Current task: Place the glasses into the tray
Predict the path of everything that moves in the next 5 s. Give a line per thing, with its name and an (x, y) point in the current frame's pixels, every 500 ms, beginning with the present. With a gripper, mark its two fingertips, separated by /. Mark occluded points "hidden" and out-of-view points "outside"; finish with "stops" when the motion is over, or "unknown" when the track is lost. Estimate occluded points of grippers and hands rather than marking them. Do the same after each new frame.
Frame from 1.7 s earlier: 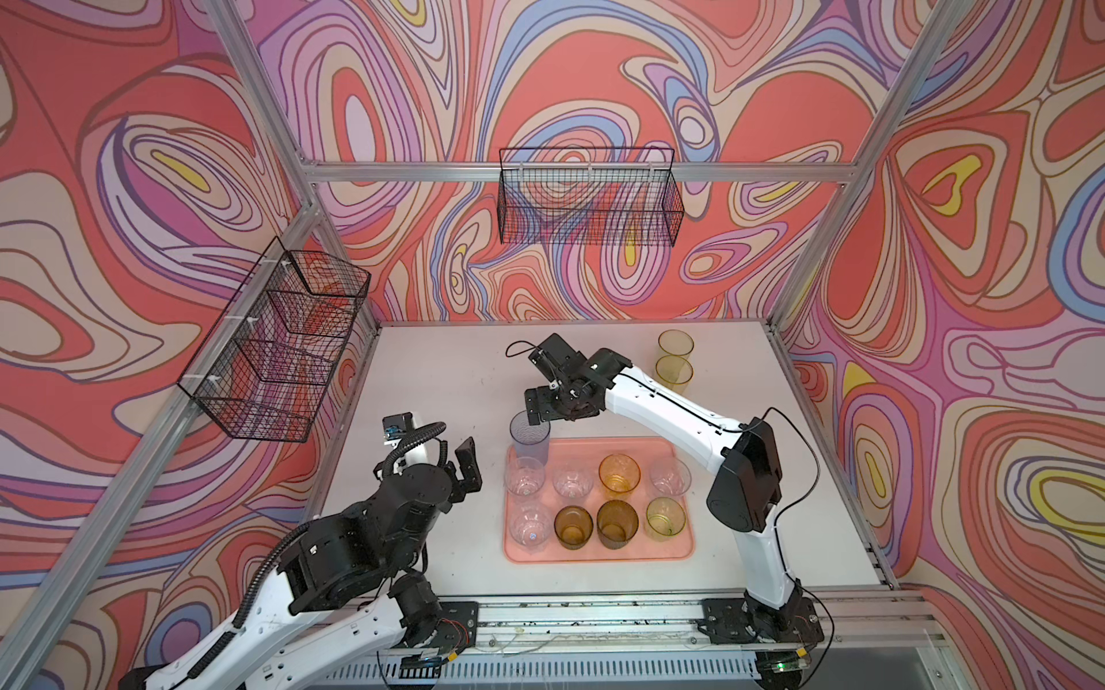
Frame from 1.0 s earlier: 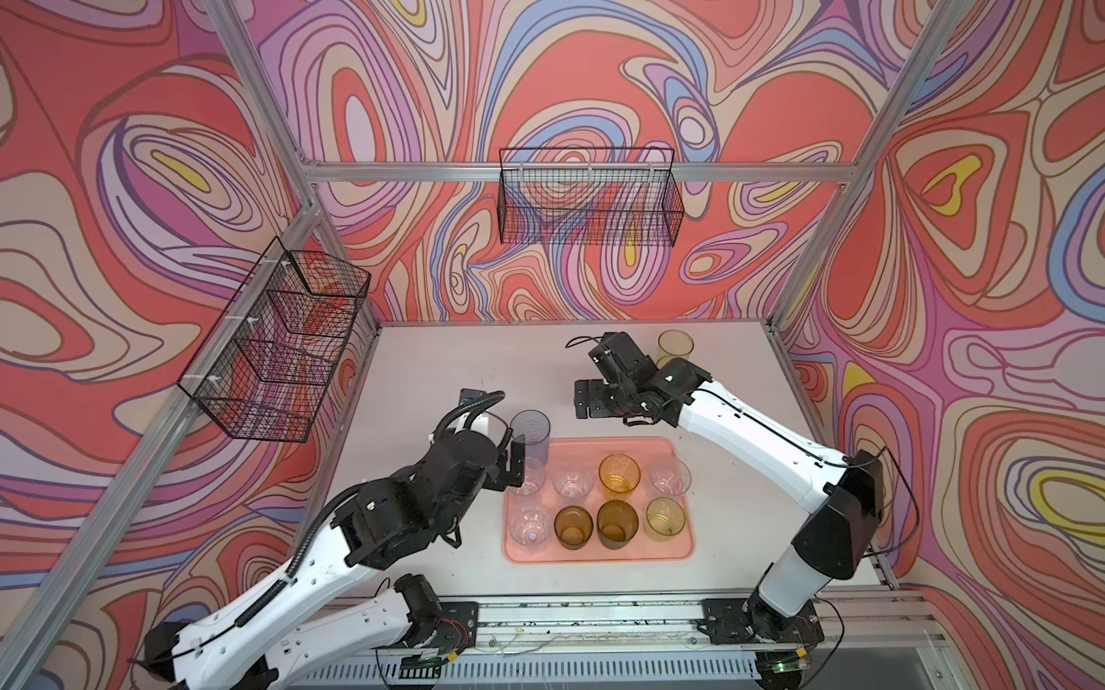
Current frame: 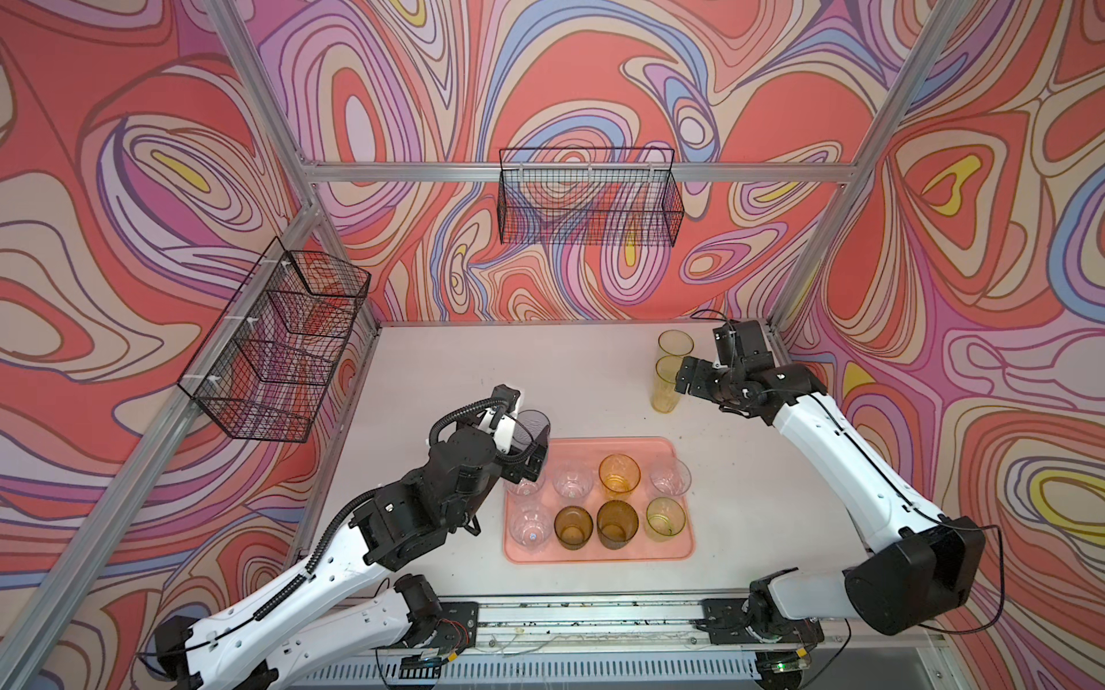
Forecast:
tall amber glass: (668, 383) (668, 383) (668, 383) (668, 383) (668, 384) (663, 385) (655, 379) (642, 381) (620, 390) (607, 404) (602, 419)
robot's right gripper: (678, 376)/(720, 388) (675, 376)/(706, 388) (686, 372)/(701, 379) (689, 379)/(696, 382) (687, 379)/(692, 382) (687, 385)/(687, 385) (680, 384)/(680, 384) (668, 380)/(668, 380) (647, 385)/(647, 385) (626, 398)/(626, 398) (623, 411)/(623, 411)

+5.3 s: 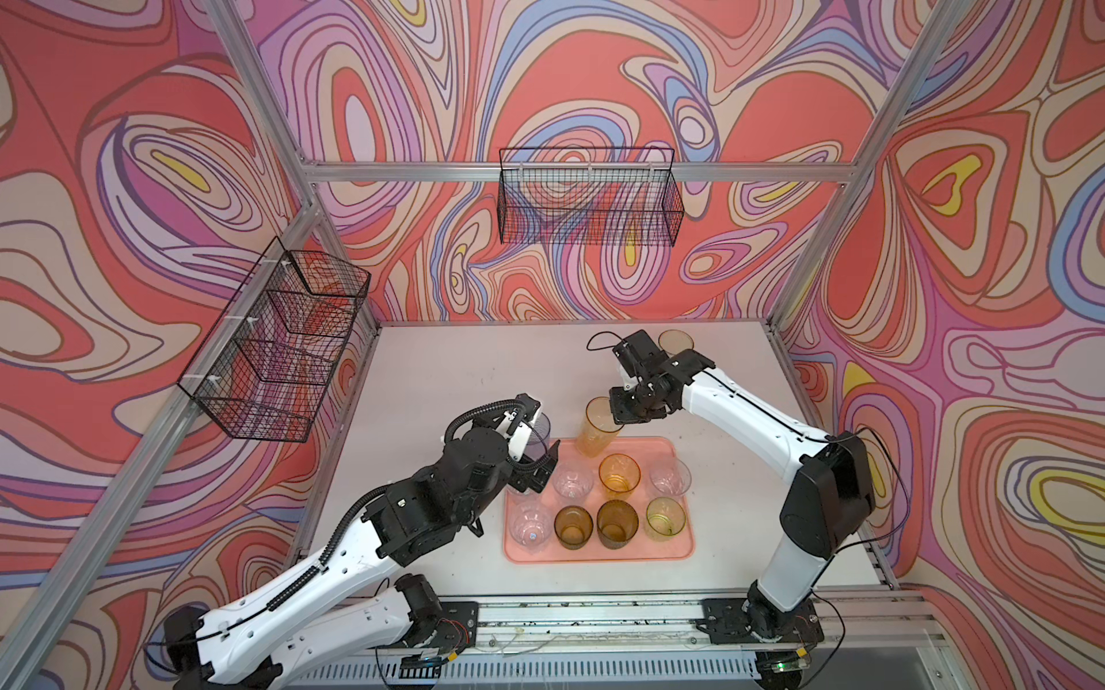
robot's right gripper: (620, 416)/(620, 416) (615, 421)/(615, 421) (611, 423)/(611, 423) (606, 424)/(612, 423) (592, 420)/(617, 417) (589, 403)/(624, 400) (623, 373)/(660, 378) (647, 359)/(682, 370) (664, 356)/(691, 369) (678, 355)/(696, 366) (680, 352)/(696, 362)

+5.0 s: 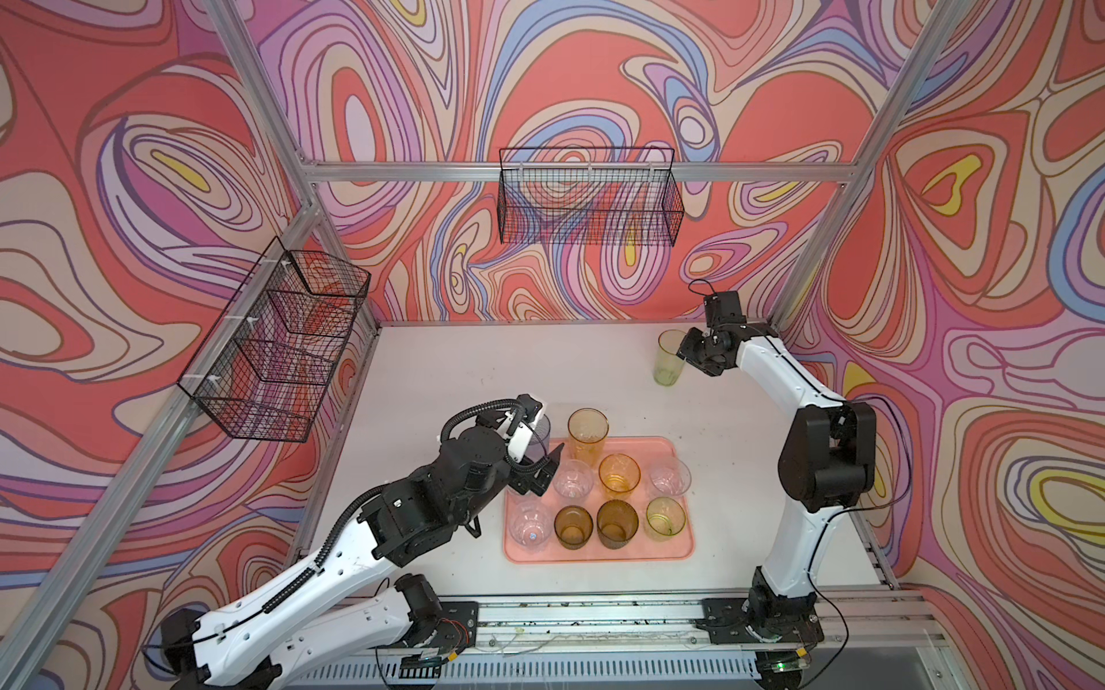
tall yellow-green glass: (672, 357) (672, 357) (668, 360) (666, 360) (664, 358) (663, 357) (653, 361) (645, 372) (643, 388) (648, 402) (653, 416)
robot's right gripper: (680, 352)/(696, 361) (682, 351)/(694, 359) (684, 352)/(690, 355) (685, 357)/(685, 357) (685, 358)/(685, 358) (688, 357)/(688, 357) (681, 357)/(681, 357) (670, 369)/(670, 369) (662, 384)/(662, 384) (671, 394)/(671, 394) (677, 405)/(677, 405)

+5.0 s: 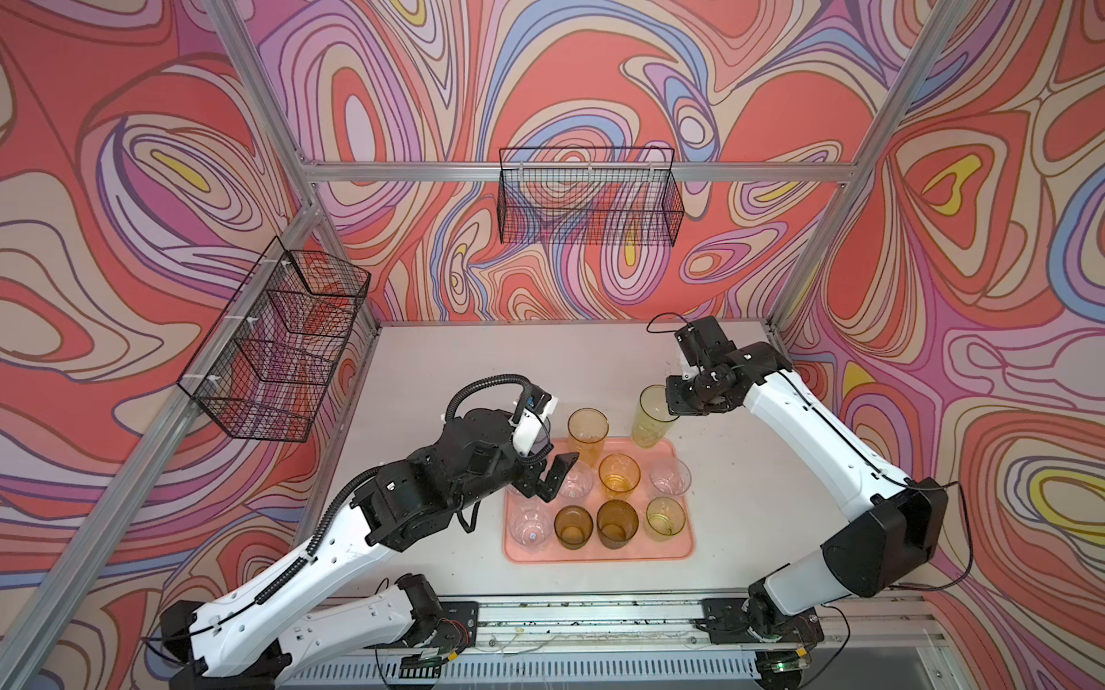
tall yellow-green glass: (653, 416) (654, 419) (650, 426) (647, 432) (647, 437) stops
robot's left gripper: (534, 422)/(577, 456) (538, 436)/(580, 467) (538, 440)/(581, 469) (539, 441)/(582, 470) (538, 441)/(582, 469) (537, 440)/(581, 468) (535, 440)/(579, 468) (535, 441)/(578, 468) (534, 441)/(578, 468) (517, 436)/(564, 459) (487, 421)/(539, 433)
robot's right gripper: (677, 405)/(677, 405) (676, 409)/(676, 409) (672, 416)/(672, 416) (669, 422)/(669, 422) (669, 428)/(669, 428) (668, 429)/(668, 429) (667, 430)/(667, 430) (665, 433)/(665, 433) (655, 432)/(673, 432) (649, 424)/(692, 426) (662, 398)/(707, 402)

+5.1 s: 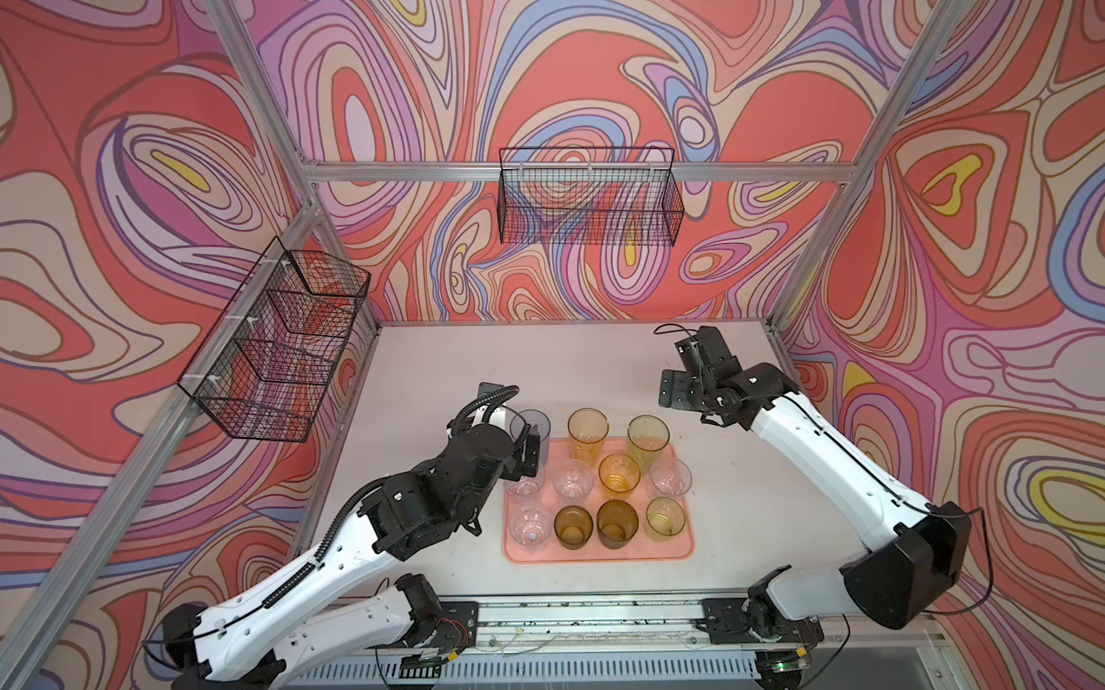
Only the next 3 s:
robot's left gripper: (483, 418)/(536, 428) (442, 403)/(494, 398) (417, 411)/(465, 403) (413, 418)/(459, 412) (427, 426)/(470, 427) (423, 425)/(467, 425) (415, 418)/(458, 414)
robot's right gripper: (667, 388)/(712, 394) (709, 365)/(753, 381) (736, 376)/(780, 392) (735, 387)/(776, 404) (722, 397)/(762, 410) (709, 394)/(749, 403) (701, 396)/(740, 401)

